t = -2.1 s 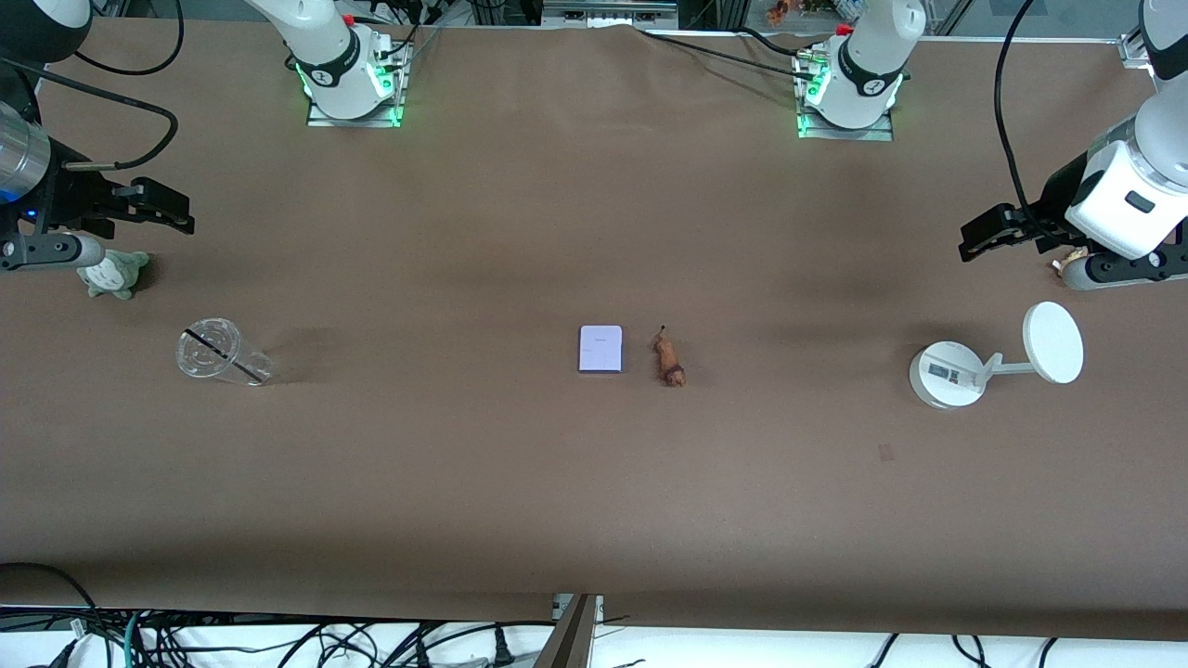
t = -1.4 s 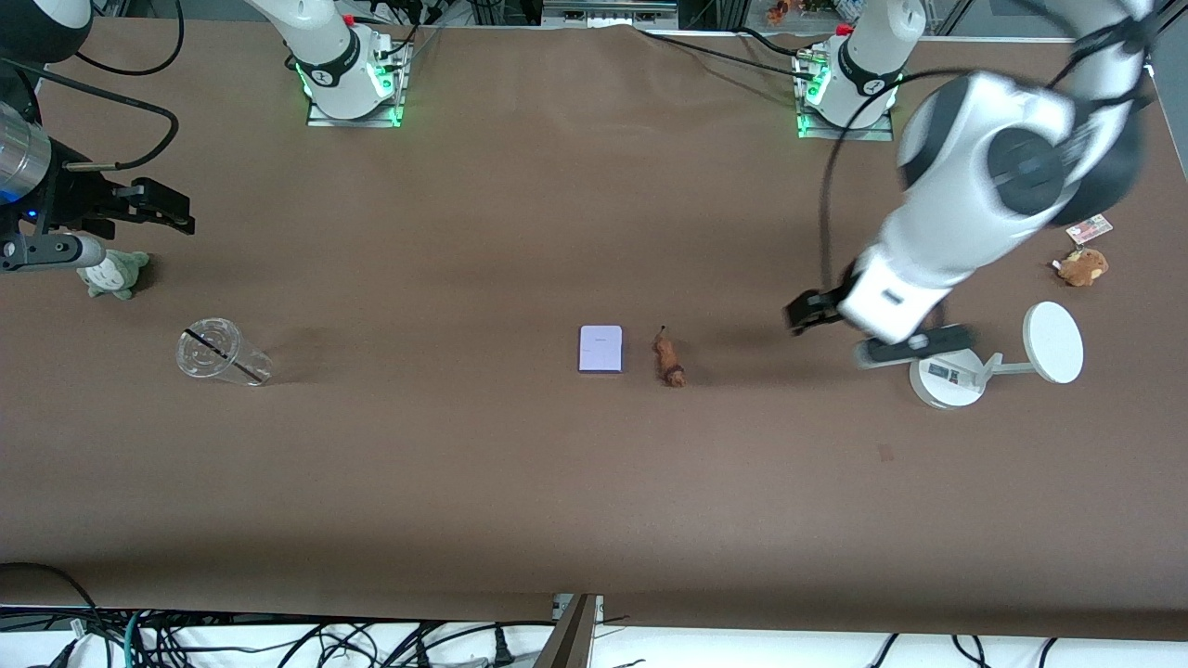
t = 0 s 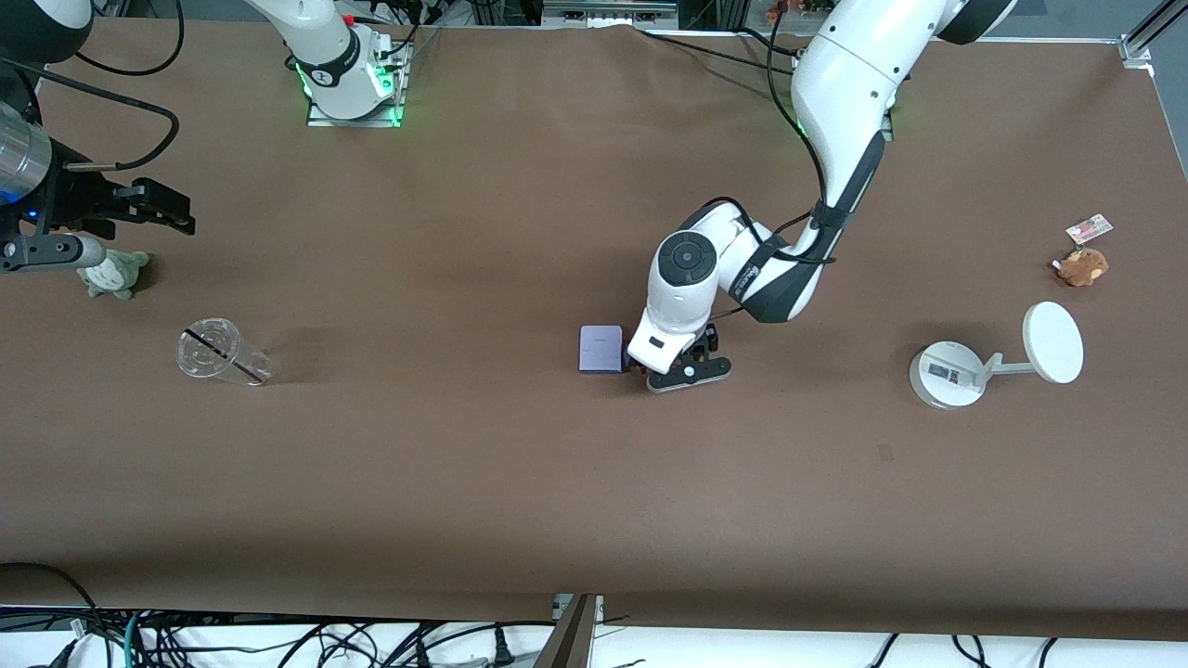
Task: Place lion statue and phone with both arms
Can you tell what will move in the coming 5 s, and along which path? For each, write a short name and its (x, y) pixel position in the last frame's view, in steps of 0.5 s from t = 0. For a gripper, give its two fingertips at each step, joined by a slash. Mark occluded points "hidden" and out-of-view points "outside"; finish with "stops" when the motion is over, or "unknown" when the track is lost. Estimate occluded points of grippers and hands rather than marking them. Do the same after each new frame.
robot's left gripper: (645, 366)/(692, 356) (656, 370)/(684, 365) (691, 389)/(711, 386) (788, 383)/(809, 384) (845, 383)/(866, 385) (871, 384)/(892, 385) (871, 381)/(891, 382) (864, 380)/(903, 382) (870, 371)/(923, 372) (936, 318)/(1001, 317) (1022, 261)/(1093, 254)
robot's right gripper: (116, 233)/(189, 228) (116, 233)/(189, 228) (136, 234)/(209, 230) (268, 275)/(338, 269) (426, 316)/(488, 317) (501, 340)/(557, 347) (547, 343)/(597, 350) (564, 347)/(612, 352) (569, 352)/(616, 355) stops

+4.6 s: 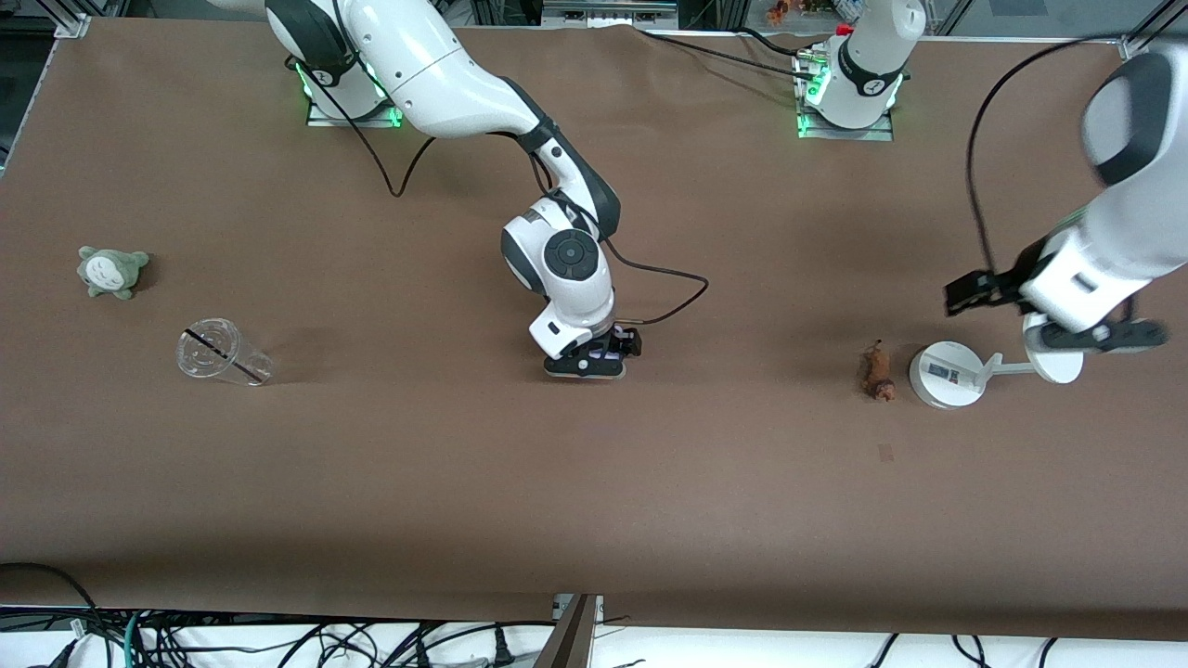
lavender folded phone: (600, 347) (600, 347) (600, 347) (600, 347) (589, 352) (522, 349) (423, 343) (329, 341) (310, 356) (318, 362) (326, 368)
robot's left gripper: (950, 309)/(1018, 306) (1022, 255)/(1093, 248) (1007, 247)/(1078, 241) (1007, 254)/(1079, 248) (1010, 257)/(1081, 251) (1017, 259)/(1090, 253) (1028, 260)/(1104, 252) stops
robot's right gripper: (577, 356)/(619, 358) (575, 357)/(623, 359) (573, 358)/(621, 360) (575, 359)/(617, 361) (566, 370)/(607, 373) (492, 362)/(539, 365) (373, 345)/(425, 344) (296, 358)/(346, 352) (287, 373)/(331, 366) (303, 384)/(345, 377) (299, 385)/(347, 377)

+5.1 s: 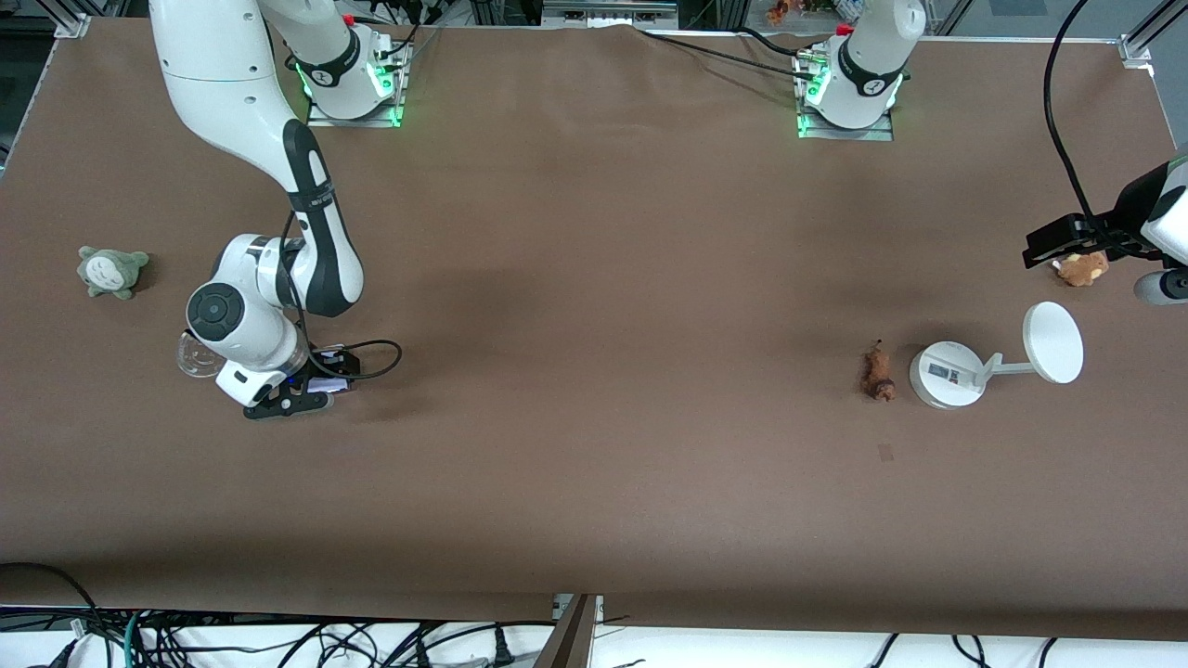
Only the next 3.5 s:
robot's right gripper: (298, 385)/(347, 377) (291, 373)/(342, 364) (194, 299)/(251, 283) (153, 265)/(219, 250) (138, 260)/(208, 247) (135, 255)/(208, 243) (128, 235)/(200, 226) (138, 237)/(209, 227)

